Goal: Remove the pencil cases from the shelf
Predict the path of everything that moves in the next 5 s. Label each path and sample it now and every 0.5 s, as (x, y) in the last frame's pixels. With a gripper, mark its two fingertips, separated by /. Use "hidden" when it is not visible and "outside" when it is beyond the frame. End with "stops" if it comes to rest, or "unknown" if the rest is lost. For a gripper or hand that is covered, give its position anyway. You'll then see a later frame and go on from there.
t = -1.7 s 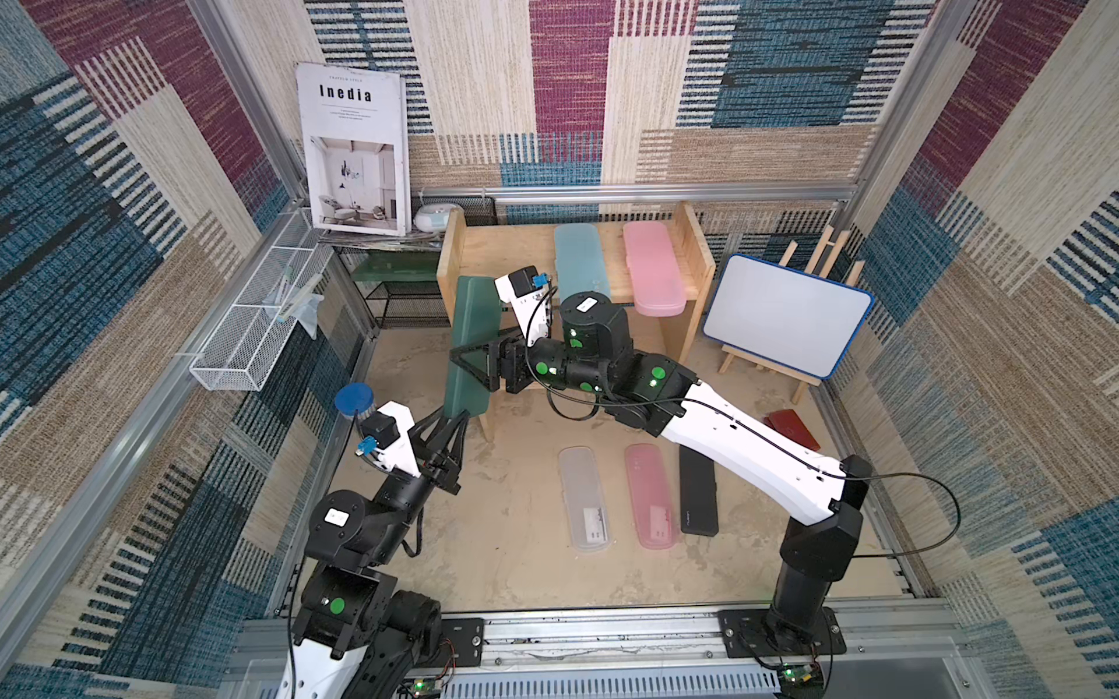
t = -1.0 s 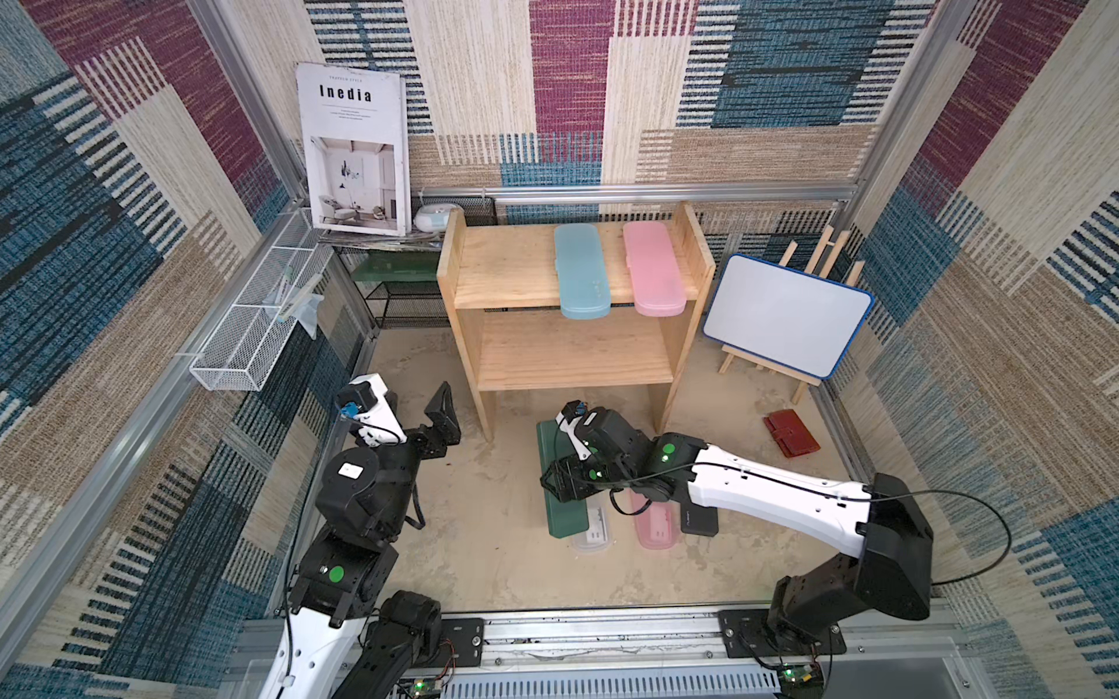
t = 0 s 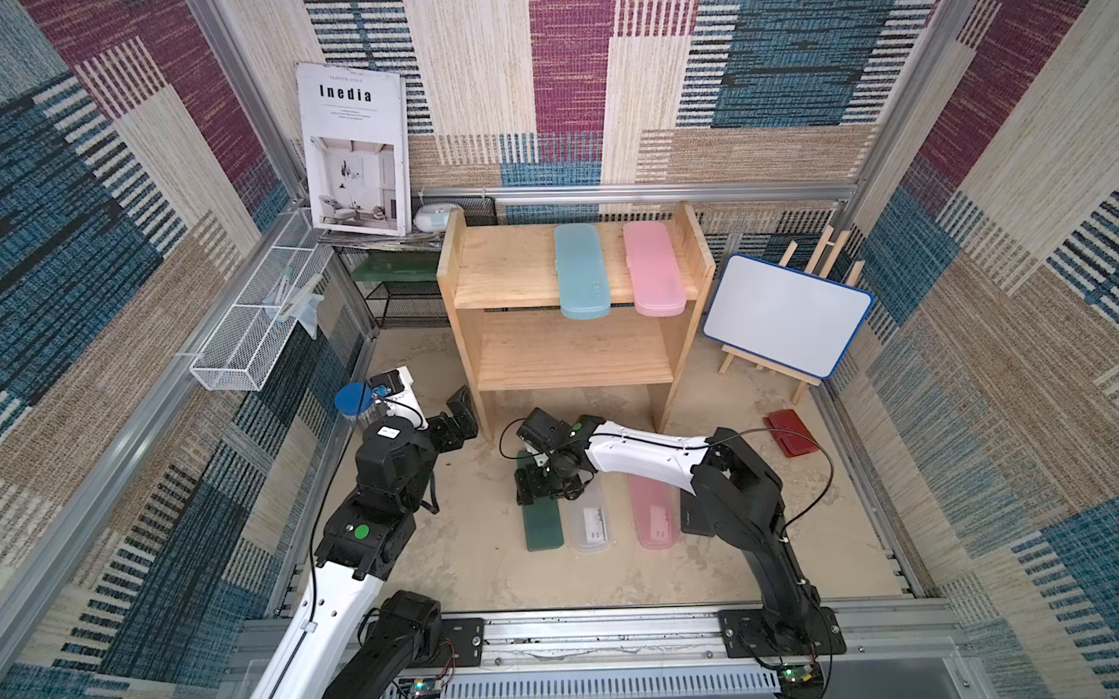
light blue pencil case: (582, 271) (582, 271) (582, 271) (582, 271) (587, 259) (577, 258) (544, 291) (511, 326) (494, 342) (500, 371) (528, 449)
robot's left gripper: (417, 401)/(466, 389) (433, 386)/(478, 373) (509, 343)/(530, 329) (556, 319)/(579, 304) (564, 304)/(581, 292) (553, 313)/(557, 311) (520, 366)/(528, 368) (485, 392)/(496, 395) (475, 401)/(486, 405) (465, 403)/(493, 410) (425, 396)/(465, 398)
robot's right gripper: (518, 503)/(553, 496) (536, 476)/(577, 460) (619, 410)/(666, 400) (638, 393)/(686, 387) (641, 391)/(689, 385) (638, 390)/(685, 383) (611, 371)/(653, 359) (505, 369)/(541, 348) (463, 353)/(499, 335) (465, 362)/(498, 346) (523, 453)/(555, 436)

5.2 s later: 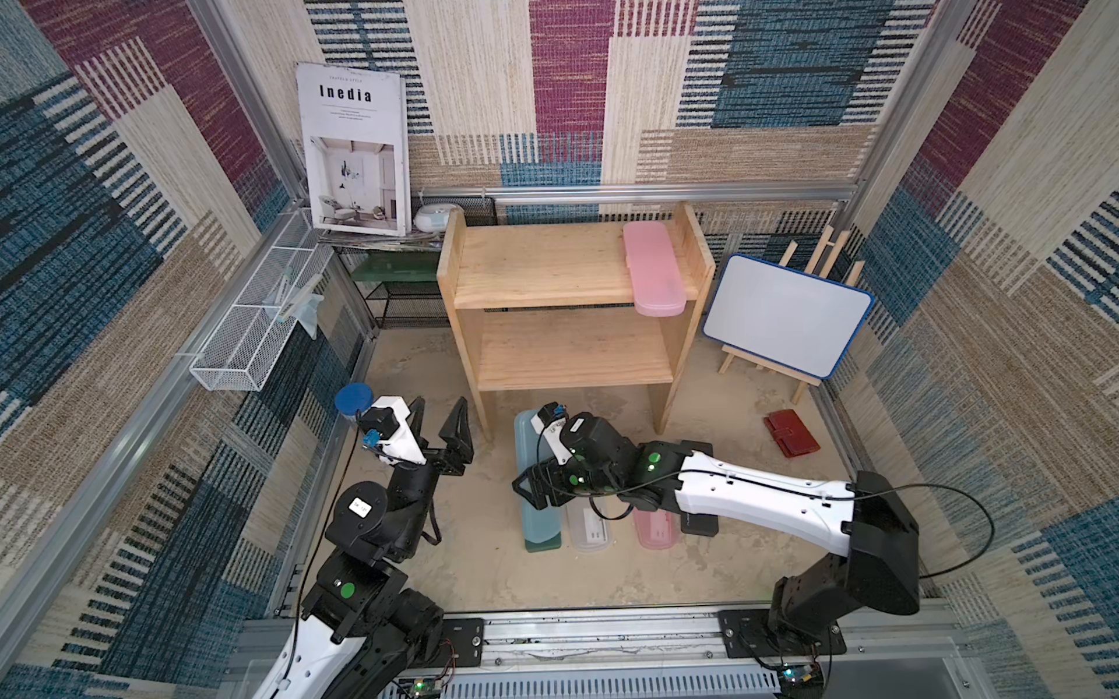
light blue pencil case: (537, 475) (487, 494) (485, 506) stops
opaque pink pencil case: (654, 267) (654, 267) (654, 267) (654, 267) (654, 267) (654, 267) (657, 261) (664, 248) (648, 255) (608, 271) (605, 321)
robot's left gripper: (423, 398)/(465, 399) (405, 401)/(452, 395) (404, 411)/(451, 404) (402, 410)/(452, 401) (466, 382)/(505, 374) (579, 330)/(603, 318) (631, 304)/(655, 288) (648, 302)/(654, 297) (633, 314)/(639, 310) (578, 341)/(578, 343) (560, 397)/(562, 403)
robot's right gripper: (514, 485)/(547, 469) (458, 504)/(491, 495) (464, 514)/(500, 509) (466, 497)/(507, 488) (564, 435)/(611, 421) (693, 361)/(746, 367) (698, 364)/(752, 369) (701, 367)/(754, 371) (692, 372)/(744, 375) (662, 382)/(680, 338) (618, 357)/(619, 312)

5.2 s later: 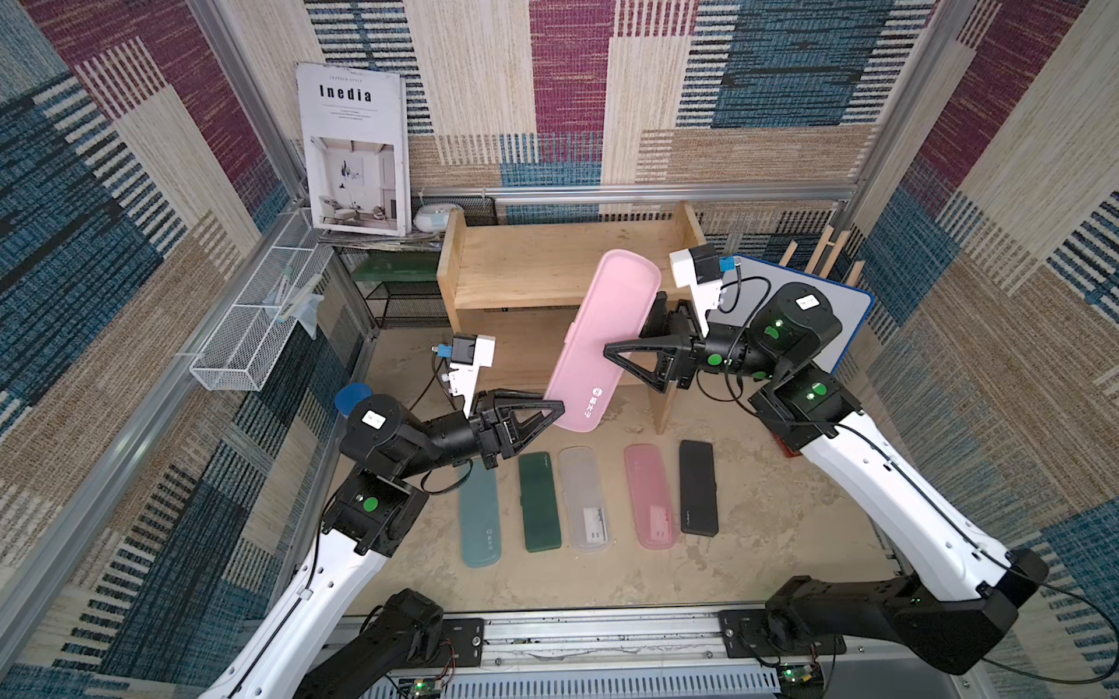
opaque pink pencil case: (603, 341) (605, 338) (597, 331) (579, 345) (567, 356) (558, 360) (511, 382) (456, 439) (425, 481) (432, 489) (423, 509)
robot's left gripper: (559, 401)/(561, 406) (542, 392)/(559, 407) (544, 401)/(589, 439) (544, 381)/(593, 416) (533, 373)/(586, 402) (535, 373)/(573, 390) (493, 397)/(536, 410) (410, 484)/(454, 476) (419, 513)/(458, 501) (417, 520)/(454, 507) (401, 517)/(449, 498)
robot's right gripper: (605, 348)/(604, 313) (603, 333)/(602, 323) (588, 317)/(593, 313) (569, 334)/(575, 330) (559, 352)/(566, 347) (553, 350)/(559, 345) (573, 350)/(606, 330) (616, 353)/(651, 335) (618, 361)/(651, 345) (617, 365)/(648, 353) (616, 370)/(646, 358)

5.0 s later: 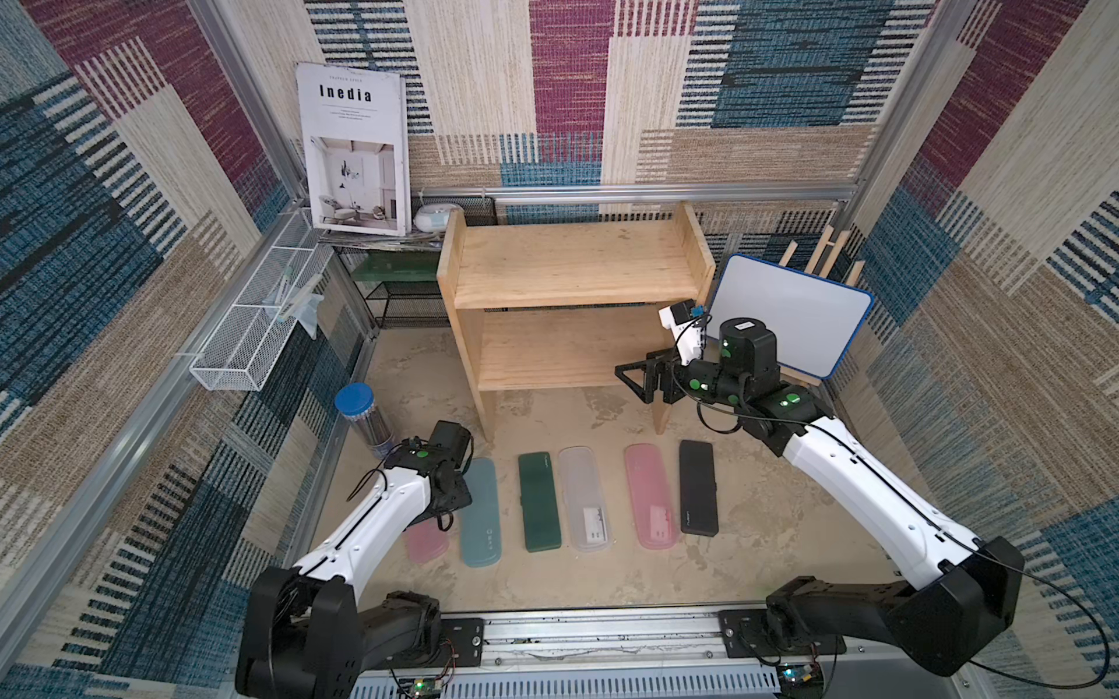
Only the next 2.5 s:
robot's left gripper: (401, 519)/(449, 500) (410, 519)/(423, 511) (410, 514)/(441, 492) (396, 469)/(441, 449) (413, 435)/(457, 427) (420, 426)/(463, 421)
robot's right gripper: (616, 370)/(646, 357) (617, 375)/(647, 363) (627, 374)/(661, 362) (672, 352)/(717, 348) (723, 387)/(775, 389) (732, 415)/(780, 420)

